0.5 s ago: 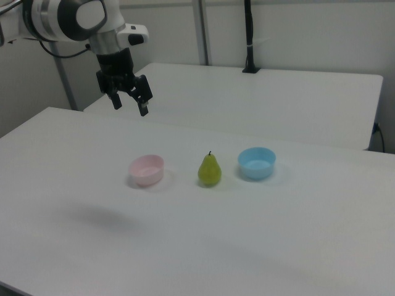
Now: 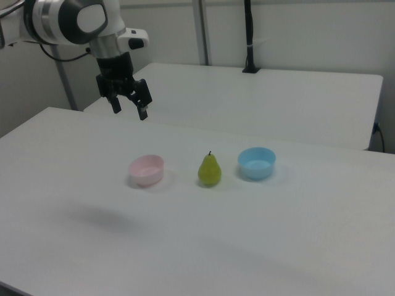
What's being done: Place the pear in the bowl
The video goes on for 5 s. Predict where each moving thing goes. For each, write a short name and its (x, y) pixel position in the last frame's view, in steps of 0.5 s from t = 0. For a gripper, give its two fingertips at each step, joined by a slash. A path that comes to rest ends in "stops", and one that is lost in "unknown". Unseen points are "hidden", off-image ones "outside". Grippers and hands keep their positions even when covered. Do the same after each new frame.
green pear: (210, 170) (210, 170) (210, 170) (210, 170) (210, 170) (210, 168) (208, 159) (207, 150) (196, 143) (161, 142) (146, 150)
gripper: (144, 118)/(120, 113) (155, 119)/(128, 114) (189, 124)/(162, 120) (208, 144)/(183, 140) (219, 164)/(195, 160) (222, 173)/(198, 169) (221, 175)/(204, 172) (223, 167)/(205, 164) (213, 143)/(194, 141) (169, 139)/(152, 136) (157, 156)/(140, 153)

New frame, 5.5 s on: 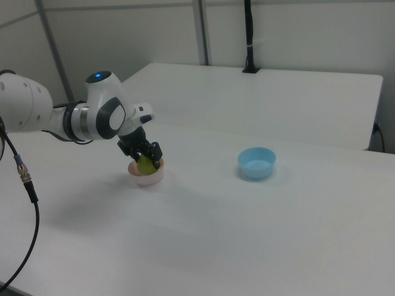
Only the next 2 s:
gripper: (158, 166)/(142, 164) (156, 171)/(140, 168) (158, 166)/(137, 162) (153, 141)/(131, 138) (148, 125)/(126, 122)

